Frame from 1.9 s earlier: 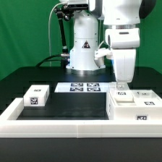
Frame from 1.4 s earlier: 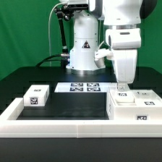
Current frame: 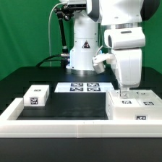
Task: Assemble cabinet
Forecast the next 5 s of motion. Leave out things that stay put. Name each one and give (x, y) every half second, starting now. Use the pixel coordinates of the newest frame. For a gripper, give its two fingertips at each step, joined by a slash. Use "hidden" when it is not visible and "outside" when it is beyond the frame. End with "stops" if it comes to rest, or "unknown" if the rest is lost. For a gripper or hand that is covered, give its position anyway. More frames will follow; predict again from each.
gripper: (124, 97)/(123, 96) (125, 100)/(122, 95) (126, 102)/(121, 93) (124, 93)/(121, 84) (123, 77)/(125, 71) (121, 78)/(126, 72) (121, 78)/(142, 74) (120, 77)/(148, 73) (118, 79)/(148, 78) (118, 83)/(148, 81) (112, 90)/(141, 89)

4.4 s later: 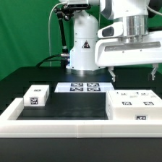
gripper: (119, 80)/(149, 79) (113, 90)/(143, 89) (114, 91)/(143, 89) (115, 102)/(143, 101) (114, 103)/(143, 102) (112, 104)/(141, 103) (111, 105)/(140, 103) (112, 107)/(141, 105) (118, 106)/(136, 105) (124, 106)/(128, 106) (125, 105)/(125, 105)

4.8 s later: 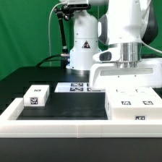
white cabinet door: (124, 97) (125, 93) (125, 90) (125, 90) (125, 88) (125, 87) (126, 87) (126, 88) (127, 89) stops
white cabinet body: (135, 105) (135, 100) (135, 97) (135, 97) (135, 95) (135, 94) (135, 93) (136, 92) (137, 92) stops
gripper: (126, 106)/(127, 106) (126, 96)/(126, 96) (128, 87)/(128, 87) (128, 84)/(128, 84) (128, 80)/(128, 80) (128, 78)/(128, 78) (131, 71)/(131, 71) (131, 69)/(131, 69) (134, 66)/(134, 66) (134, 64)/(134, 64) (134, 63)/(134, 63)

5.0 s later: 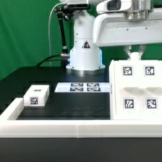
white cabinet door: (128, 88) (129, 90) (130, 99) stops
white cabinet body: (138, 91) (138, 92) (139, 97) stops
gripper: (134, 63)/(134, 63) (133, 61)/(133, 61) (134, 61)/(134, 61) (126, 62)/(142, 61) (118, 63)/(149, 61) (89, 71)/(119, 69) (48, 77)/(77, 75) (47, 78)/(76, 76) (35, 81)/(64, 79) (20, 88)/(48, 87) (20, 91)/(48, 90)

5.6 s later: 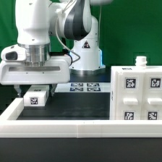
white cabinet top block: (36, 95) (38, 94) (43, 86) (68, 62) (94, 55) (98, 53) (120, 46) (136, 47) (137, 50) (143, 54) (147, 56)
gripper: (21, 97)/(48, 96) (26, 97)/(45, 97) (31, 87)/(50, 87) (57, 61)/(77, 60) (81, 56)/(102, 56) (84, 55)/(105, 54) (114, 40)/(137, 39) (122, 48)/(147, 47) (122, 51)/(147, 50) (128, 52)/(155, 51) (130, 59)/(156, 58)

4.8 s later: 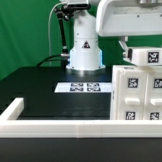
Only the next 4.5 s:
white cabinet top block: (147, 56) (147, 56) (146, 56) (146, 56) (143, 56) (142, 55) (139, 58) (141, 58) stops
gripper: (131, 58)/(157, 57) (130, 59)/(156, 58) (130, 59)/(156, 58) (130, 59)/(156, 58) (131, 58)/(158, 58) (132, 57)/(156, 58) (130, 59)/(147, 61) (136, 59)/(142, 62) (139, 57)/(144, 60) (145, 42)/(153, 40)

